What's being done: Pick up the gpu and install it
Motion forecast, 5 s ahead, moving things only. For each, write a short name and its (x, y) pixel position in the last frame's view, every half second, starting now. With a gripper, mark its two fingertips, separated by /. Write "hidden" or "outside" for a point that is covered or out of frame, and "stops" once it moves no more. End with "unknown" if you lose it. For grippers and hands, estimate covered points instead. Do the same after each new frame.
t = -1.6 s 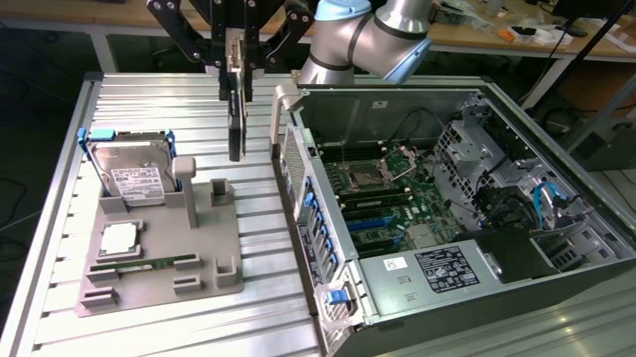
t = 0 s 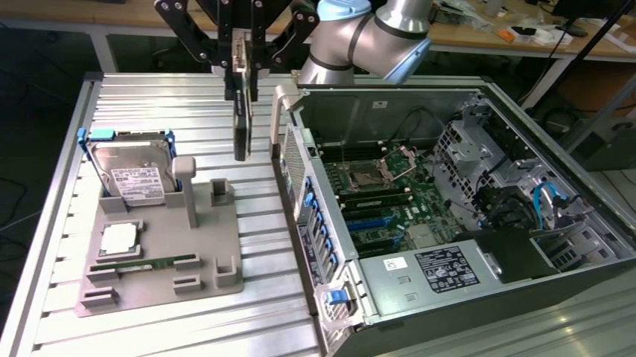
graphics card: (241, 102) (245, 102) (248, 102) (250, 102) (252, 102) (256, 102) (261, 102) (265, 102) (272, 102) (279, 103) (285, 103)
gripper: (250, 97)/(233, 96) (253, 96)/(236, 96) (256, 96)/(240, 96) (258, 96)/(241, 96) (260, 96)/(243, 96) (262, 96)/(245, 96) (266, 96)/(249, 96) (273, 96)/(256, 96) (280, 96)/(264, 95) (286, 96)/(269, 95) (291, 96)/(275, 95)

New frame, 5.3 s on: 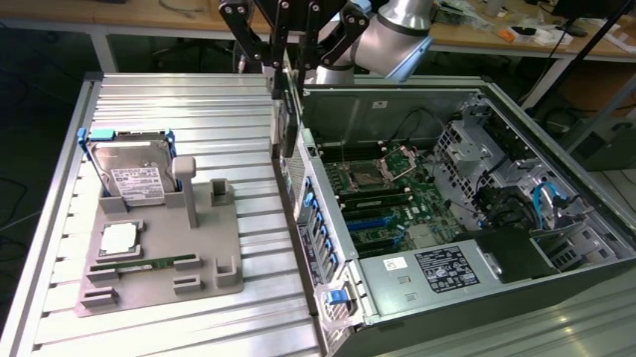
graphics card: (289, 103) (295, 103) (306, 104) (321, 104) (327, 104) (329, 104) (331, 104) (333, 104) stops
gripper: (294, 95)/(278, 95) (299, 95)/(283, 95) (310, 95)/(294, 95) (326, 95)/(311, 94) (334, 95)/(319, 94) (336, 95)/(321, 94) (338, 94)/(323, 94) (339, 94)/(325, 94) (341, 94)/(326, 94) stops

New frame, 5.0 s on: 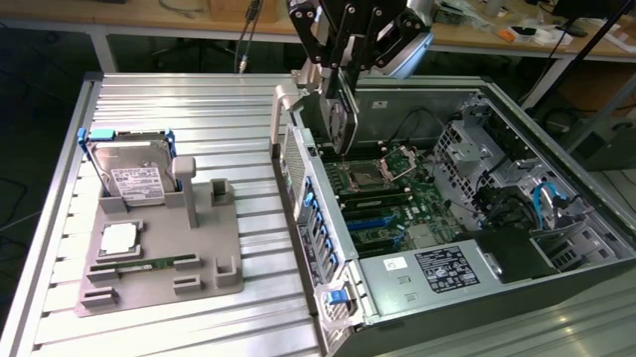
graphics card: (338, 104) (339, 104) (341, 104) (343, 104) (344, 104) (346, 104) (348, 104) (349, 104) (351, 104) stops
gripper: (345, 94)/(330, 94) (346, 94)/(331, 94) (348, 94)/(333, 94) (349, 94)/(335, 94) (351, 94)/(337, 94) (353, 94)/(338, 94) (354, 94)/(340, 94) (355, 94)/(341, 94) (358, 94)/(343, 94) stops

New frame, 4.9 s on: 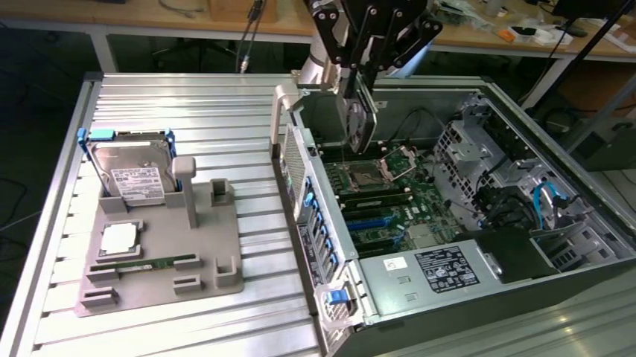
graphics card: (355, 104) (357, 104) (360, 104) (362, 104) (367, 103) (370, 103) (373, 103) (376, 103) (379, 103) (382, 103) (385, 103)
gripper: (361, 94)/(347, 94) (364, 94)/(350, 94) (366, 94)/(352, 94) (369, 94)/(355, 93) (373, 94)/(359, 93) (377, 94)/(363, 93) (380, 94)/(367, 93) (383, 94)/(369, 93) (385, 93)/(372, 93) (388, 93)/(374, 93) (390, 93)/(377, 93)

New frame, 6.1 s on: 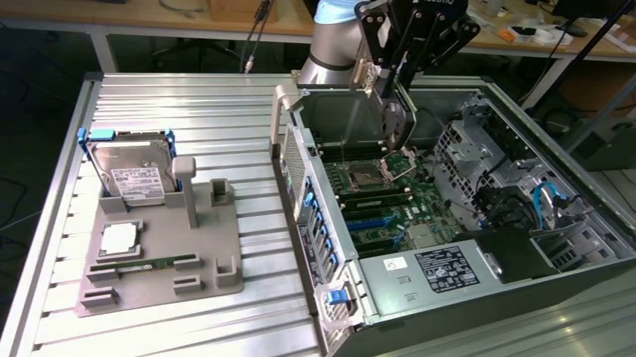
graphics card: (391, 103) (393, 103) (396, 102) (398, 102) (400, 102) (403, 102) (405, 102) (407, 102) (409, 102) stops
gripper: (396, 93)/(383, 93) (400, 93)/(386, 93) (402, 93)/(389, 93) (404, 93)/(391, 93) (406, 93)/(393, 93) (409, 93)/(396, 93) (411, 93)/(398, 93) (413, 93)/(401, 93) (416, 93)/(403, 93) (419, 93)/(406, 93) (421, 93)/(409, 92)

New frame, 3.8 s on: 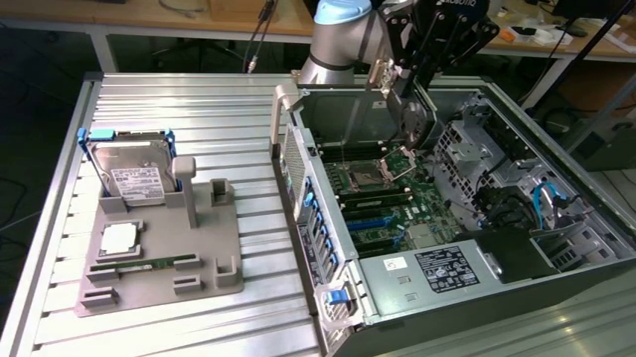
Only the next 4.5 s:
graphics card: (408, 102) (411, 102) (413, 102) (415, 102) (417, 101) (419, 101) (420, 101) (422, 101) stops
gripper: (415, 93)/(402, 93) (418, 93)/(405, 93) (420, 93)/(408, 92) (422, 93)/(410, 92) (424, 93)/(412, 92) (426, 93)/(414, 92) (428, 93)/(415, 92) (430, 93)/(417, 92) (432, 92)/(420, 92) (435, 92)/(423, 92)

